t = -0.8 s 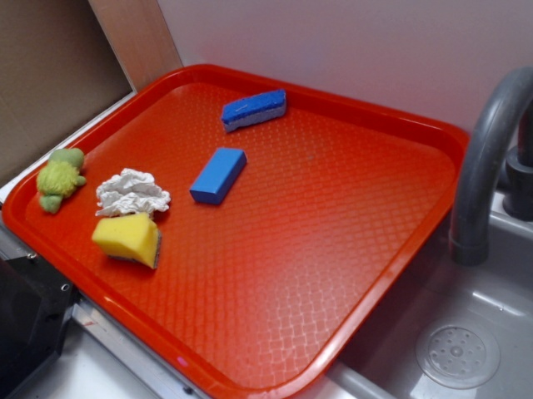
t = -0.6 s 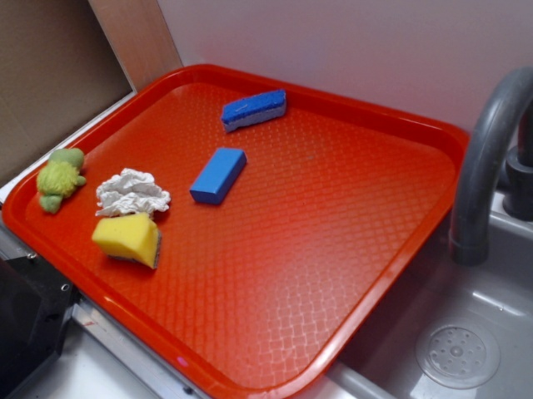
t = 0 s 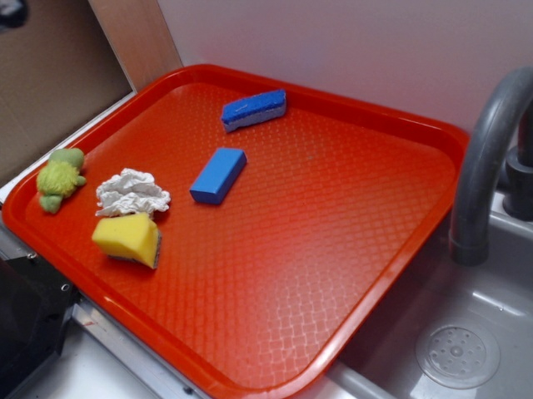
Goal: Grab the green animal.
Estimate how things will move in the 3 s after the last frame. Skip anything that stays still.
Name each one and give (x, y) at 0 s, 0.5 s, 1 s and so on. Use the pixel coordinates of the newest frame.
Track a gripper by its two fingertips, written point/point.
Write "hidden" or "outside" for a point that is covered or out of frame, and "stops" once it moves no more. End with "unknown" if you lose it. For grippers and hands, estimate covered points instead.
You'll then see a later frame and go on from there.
green plush turtle: (61, 179) (61, 179) (61, 179) (61, 179) (65, 155) (70, 126) (75, 97)
robot's right gripper: outside/(16, 26) (10, 71)/(70, 46) (23, 109)/(80, 95) (34, 157)/(89, 152) (40, 171)/(93, 169) (50, 173)/(91, 170) (58, 119)/(101, 109)

